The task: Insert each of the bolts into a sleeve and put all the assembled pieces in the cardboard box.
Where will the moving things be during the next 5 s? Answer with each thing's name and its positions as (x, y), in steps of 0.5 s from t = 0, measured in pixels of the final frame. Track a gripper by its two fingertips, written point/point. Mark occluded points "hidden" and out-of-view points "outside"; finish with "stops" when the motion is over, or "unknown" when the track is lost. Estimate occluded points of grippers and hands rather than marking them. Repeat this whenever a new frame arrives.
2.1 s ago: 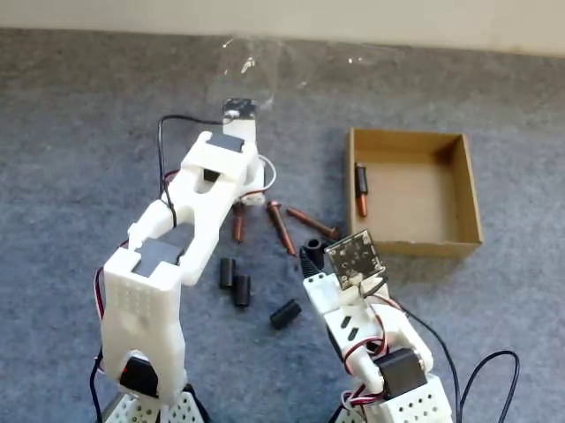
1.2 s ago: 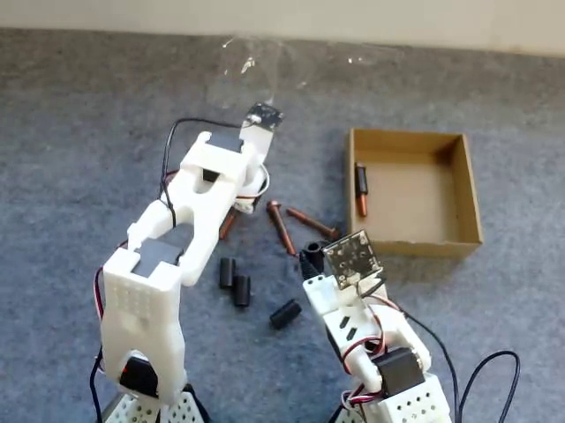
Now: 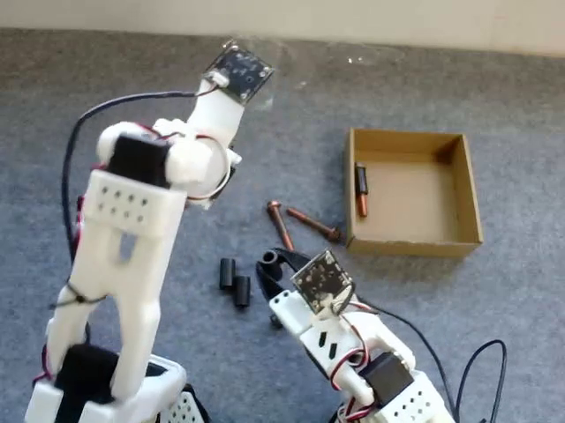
copper bolt: hidden hidden hidden (213, 159) (249, 173) (269, 179) (264, 173) (260, 172) (260, 176) (261, 179) (265, 187)
black sleeve: (272, 264) (266, 255) (261, 245) (258, 237) (270, 230) (276, 226) (276, 226) (276, 226) (276, 226) (276, 226) hidden
left gripper: (198, 162)/(210, 169) (198, 158)/(212, 164) (198, 154)/(215, 159) (205, 153)/(224, 157) (242, 167)/(261, 172) (262, 172)/(282, 177) (256, 166)/(277, 170) (252, 166)/(273, 167) (252, 170)/(273, 171) (253, 174)/(274, 175) (258, 183)/(279, 184)
right gripper: (259, 263)/(277, 249) (253, 253)/(272, 239) (247, 243)/(266, 229) (245, 234)/(265, 220) (257, 229)/(277, 215) (264, 226)/(284, 212) stops

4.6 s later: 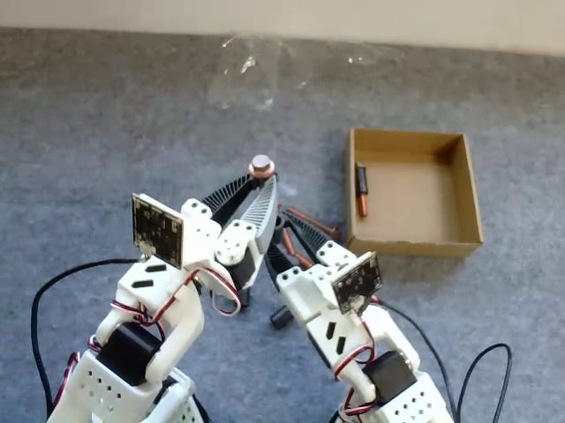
copper bolt: (261, 180) (266, 189) (271, 199) (275, 205) (269, 214) (265, 222) (269, 223) (269, 222) (270, 221) (270, 227) (271, 232)
black sleeve: (276, 226) hidden hidden hidden (266, 231) (264, 234) (267, 235) stops
left gripper: (253, 174)/(275, 175) (259, 185)/(280, 186) (265, 195)/(285, 196) (270, 199)/(289, 203) (264, 207)/(283, 213) (259, 214)/(280, 221) (263, 214)/(287, 224) (263, 214)/(295, 229) (262, 213)/(302, 234) (255, 207)/(299, 230) (234, 192)/(281, 212)

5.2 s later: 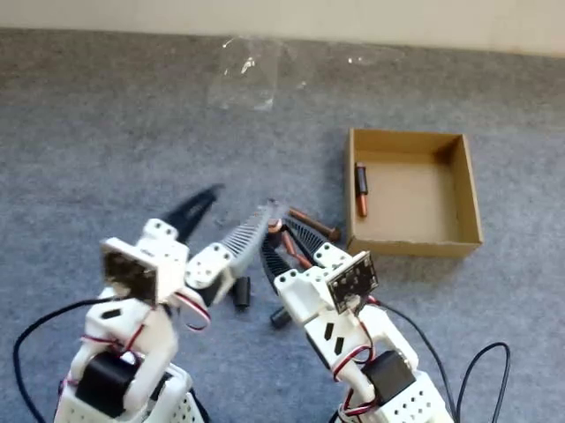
copper bolt: (272, 234) (298, 219) (333, 228) (352, 222) (379, 203) (387, 198) stops
black sleeve: (272, 235) (298, 222) (333, 233) (352, 224) (379, 193) (387, 185) (384, 189) hidden hidden hidden (383, 189)
left gripper: (222, 185)/(272, 204) (151, 183)/(207, 193) (162, 198)/(213, 207) (149, 219)/(203, 224) (152, 228)/(205, 235) (154, 232)/(206, 239) stops
right gripper: (262, 233)/(283, 218) (285, 215)/(310, 205) (321, 226)/(345, 220) (339, 216)/(364, 210) (372, 185)/(393, 183) (380, 181)/(398, 181) (371, 182)/(395, 180) (344, 162)/(373, 158) (305, 160)/(333, 150) (309, 192)/(337, 180) (288, 231)/(314, 218)

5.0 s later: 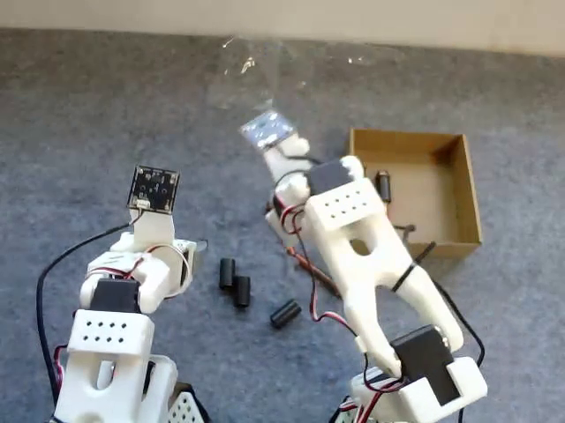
left gripper: (155, 234)/(207, 242) (153, 234)/(205, 241) (141, 233)/(194, 237) stops
right gripper: (288, 231)/(314, 218) (273, 241)/(298, 227) (272, 236)/(295, 223) (270, 229)/(294, 217) (269, 223)/(293, 212) (267, 221)/(290, 211) (267, 219)/(288, 210) (267, 219)/(288, 210) (254, 242)/(277, 233) (241, 265)/(265, 257) (235, 280)/(261, 275)

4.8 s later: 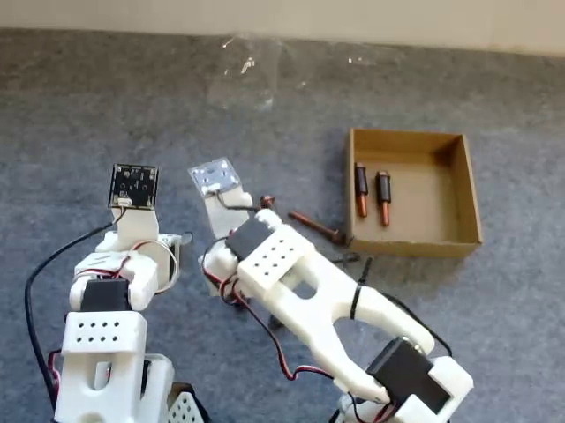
black sleeve: (242, 291) (242, 291) (242, 291) (242, 291) (243, 293) (248, 301) (248, 301) hidden hidden hidden (322, 261)
right gripper: (233, 278)/(259, 271) (239, 283)/(264, 281) (241, 285)/(267, 286) (238, 281)/(265, 283) (240, 285)/(265, 287) (238, 294)/(258, 295) (241, 292)/(260, 292) (255, 282)/(273, 278) (268, 272)/(287, 264) (282, 264)/(302, 251) (299, 260)/(323, 248)

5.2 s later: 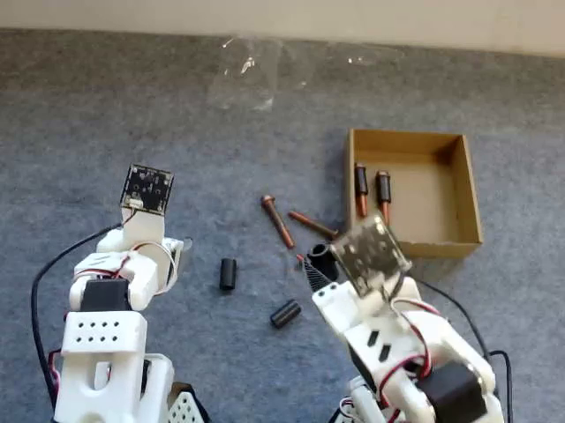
black sleeve: (322, 261) (317, 260) (323, 255) (334, 250) stops
left gripper: (140, 231)/(192, 241) (157, 231)/(205, 249) (192, 222)/(234, 247) (228, 217)/(269, 229) (244, 215)/(282, 215) (250, 212)/(283, 205) (254, 209)/(281, 198) (254, 212)/(279, 202) (256, 216)/(281, 206) (264, 214)/(280, 208) (267, 211)/(280, 208)
right gripper: (305, 259)/(331, 247) (301, 258)/(325, 244) (309, 252)/(333, 241) (321, 245)/(345, 237) stops

